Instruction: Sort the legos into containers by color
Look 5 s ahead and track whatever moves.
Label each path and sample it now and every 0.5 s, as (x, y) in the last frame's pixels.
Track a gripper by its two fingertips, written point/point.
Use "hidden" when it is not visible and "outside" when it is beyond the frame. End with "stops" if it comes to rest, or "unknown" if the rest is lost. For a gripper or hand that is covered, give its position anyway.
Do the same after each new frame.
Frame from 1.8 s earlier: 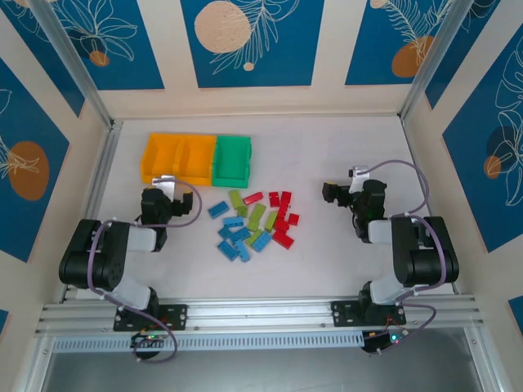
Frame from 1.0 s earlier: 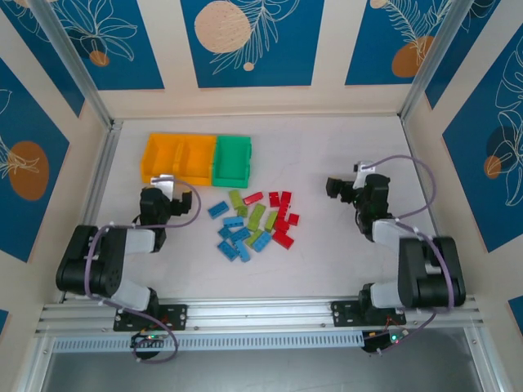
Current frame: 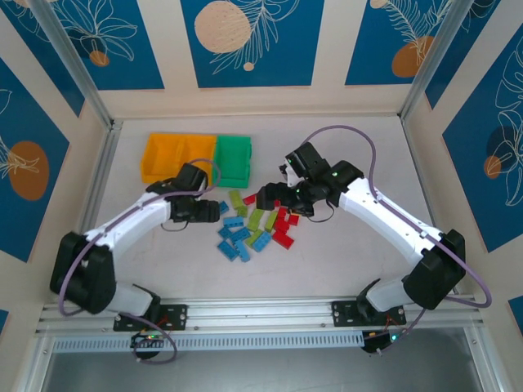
blue lego brick: (218, 210) (218, 210) hidden hidden (166, 162) hidden hidden hidden (169, 158) stops
long red lego brick: (253, 198) (253, 198) (253, 198) (253, 198) (253, 198) (253, 197) (253, 196) (253, 194) (244, 175) (228, 150) (228, 157)
robot's left gripper: (190, 216)/(213, 215) (208, 210)/(223, 215) (211, 207)/(219, 210) (155, 150)/(163, 148) (154, 155)/(166, 151) (179, 159)/(192, 162) (183, 196)/(196, 206) (182, 198)/(202, 214) (174, 193)/(200, 210) (162, 192)/(191, 205) (164, 191)/(193, 198)
robot's right gripper: (260, 207)/(287, 211) (261, 211)/(289, 215) (260, 208)/(288, 213) (260, 203)/(288, 209) (265, 201)/(293, 208) (259, 196)/(277, 205) (249, 193)/(263, 202) (251, 197)/(259, 201) (249, 176)/(253, 177) (232, 151)/(237, 151) (226, 150)/(237, 150)

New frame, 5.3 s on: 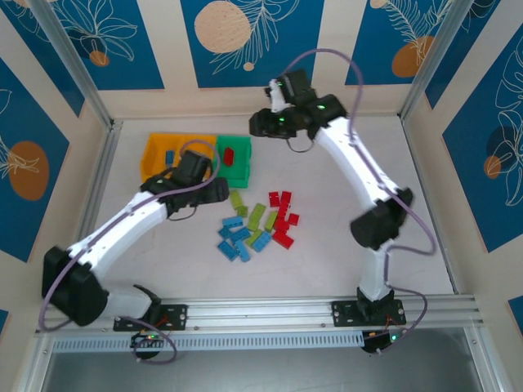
long green lego brick: (236, 198) (236, 198) hidden hidden hidden (195, 156) stops
red lego brick: (274, 199) (274, 199) (274, 199) (274, 199) (274, 199) (274, 199) (274, 199) (274, 199) (275, 200) (270, 189) (228, 153)
small red lego brick: (286, 197) (286, 197) (286, 197) (286, 197) (286, 197) (286, 197) (286, 197) (286, 197) hidden (323, 200) hidden
robot's left gripper: (197, 193)/(222, 190) (225, 203)/(244, 198) (230, 204)/(242, 201) (223, 202)/(231, 200) (197, 170)/(206, 169) (185, 152)/(202, 149) (189, 149)/(208, 148) (199, 199)/(217, 213) (202, 200)/(219, 217) (196, 196)/(215, 213) (184, 192)/(205, 207)
robot's right gripper: (251, 130)/(264, 131) (290, 167)/(309, 169) (290, 163)/(308, 166) (289, 164)/(307, 167) (285, 163)/(303, 167) (286, 166)/(303, 170) (288, 173)/(305, 179) (275, 199)/(287, 199) (269, 197)/(281, 195) (264, 188)/(272, 187) (226, 147)/(234, 146)

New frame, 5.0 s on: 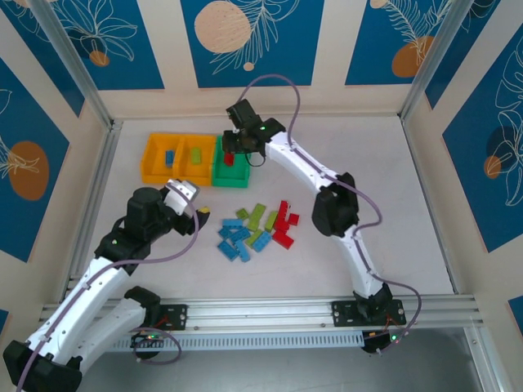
red lego brick: (229, 152) (224, 171) (227, 171) hidden hidden (228, 171) stops
blue lego brick: (233, 223) (233, 223) (233, 223) (233, 223) (232, 223) hidden hidden hidden (160, 161) hidden hidden
robot's left gripper: (184, 192)/(205, 207) (185, 194)/(206, 208) (207, 199)/(227, 203) (216, 216)/(244, 219) (221, 223)/(241, 224) (213, 207)/(230, 207) (157, 161)/(173, 155) (152, 148)/(171, 140) (153, 144)/(175, 136) (207, 188)/(227, 202) (226, 215)/(242, 240)
robot's right gripper: (228, 145)/(235, 144) (222, 152)/(234, 151) (262, 147)/(278, 146) (292, 176)/(311, 177) (293, 175)/(312, 177) (289, 177)/(308, 179) (289, 177)/(307, 180) (289, 178)/(307, 182) (299, 187)/(318, 192) (316, 198)/(334, 205) (318, 198)/(329, 203)

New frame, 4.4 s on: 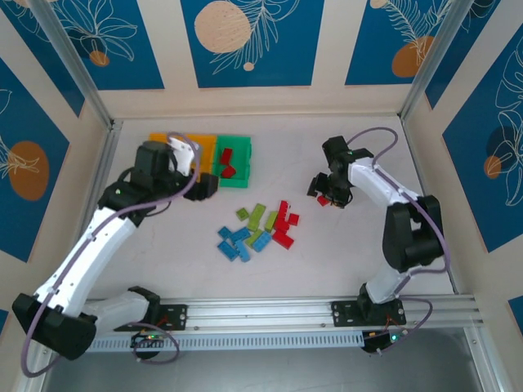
small red lego brick: (324, 199) hidden hidden hidden (232, 161) (237, 154) stops
small blue lego brick: (225, 233) hidden hidden (225, 233) (225, 233) (225, 233) hidden hidden (165, 152) hidden hidden
robot's left gripper: (193, 171)/(215, 178) (226, 216)/(241, 240) (225, 208)/(242, 233) (196, 193)/(227, 206) (181, 209)/(211, 208) (203, 232)/(225, 222) (215, 236)/(232, 227) (212, 224)/(219, 220) (158, 164)/(164, 158) (154, 151)/(167, 141) (179, 173)/(194, 163)
robot's right gripper: (314, 196)/(332, 203) (317, 196)/(331, 202) (307, 183)/(315, 187) (241, 161)/(249, 163) (225, 151)/(240, 151) (243, 145)/(261, 144) (260, 170)/(278, 170) (262, 168)/(279, 168) (262, 168)/(280, 168) (266, 166)/(284, 166) (267, 169)/(285, 170)

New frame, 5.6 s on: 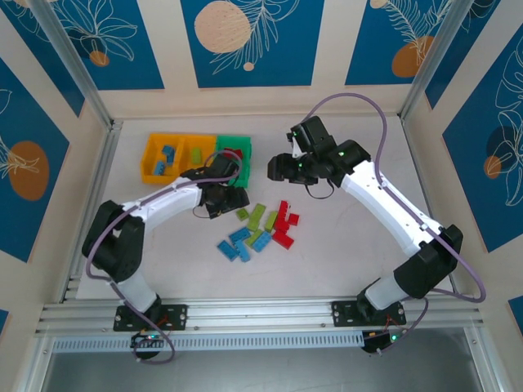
small green lego brick: (243, 214) (243, 214) (240, 215) (227, 195) (213, 175) (203, 160) stops
long red lego brick: (283, 210) (283, 210) (283, 210) (283, 210) (283, 210) (283, 210) (283, 211) (273, 194) (232, 152) (231, 163) (235, 163)
robot's left gripper: (224, 212)/(243, 204) (235, 214)/(252, 208) (237, 216)/(245, 214) (203, 168)/(211, 166) (191, 146)/(205, 142) (206, 149)/(220, 149) (214, 192)/(228, 206) (208, 192)/(228, 211) (198, 191)/(223, 208) (191, 203)/(220, 202) (198, 256)/(224, 240)
robot's right gripper: (273, 172)/(291, 174) (278, 173)/(296, 175) (279, 175)/(297, 177) (279, 176)/(297, 178) (281, 177)/(299, 180) (281, 193)/(298, 196) (280, 208)/(290, 210) (276, 188)/(280, 189) (231, 148)/(237, 148) (227, 151)/(239, 149) (260, 140)/(274, 138)

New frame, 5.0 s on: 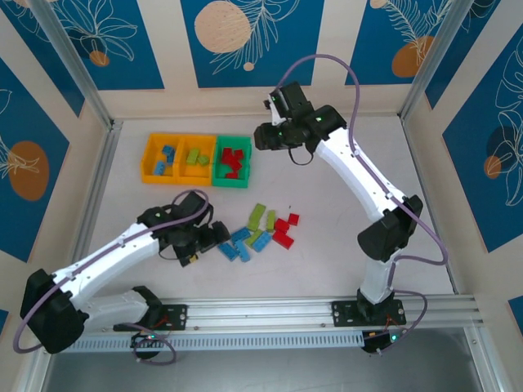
blue lego brick: (228, 251) (228, 251) (226, 252) (213, 238) (176, 176) (165, 157) (167, 166) stops
robot's left gripper: (198, 256)/(224, 241) (209, 262)/(229, 248) (218, 260)/(233, 248) (218, 253)/(225, 248) (172, 172)/(180, 167) (154, 153)/(166, 145) (163, 139)/(175, 132) (227, 179)/(242, 192) (233, 194)/(245, 211) (233, 196)/(245, 213) (231, 198)/(244, 215)
robot's right gripper: (260, 140)/(275, 139) (275, 148)/(289, 148) (277, 155)/(291, 154) (279, 159)/(294, 159) (280, 175)/(295, 178) (279, 175)/(294, 179) (282, 188)/(298, 193) (280, 211)/(296, 215) (278, 221)/(293, 226) (275, 222)/(291, 227) (280, 223)/(291, 227)

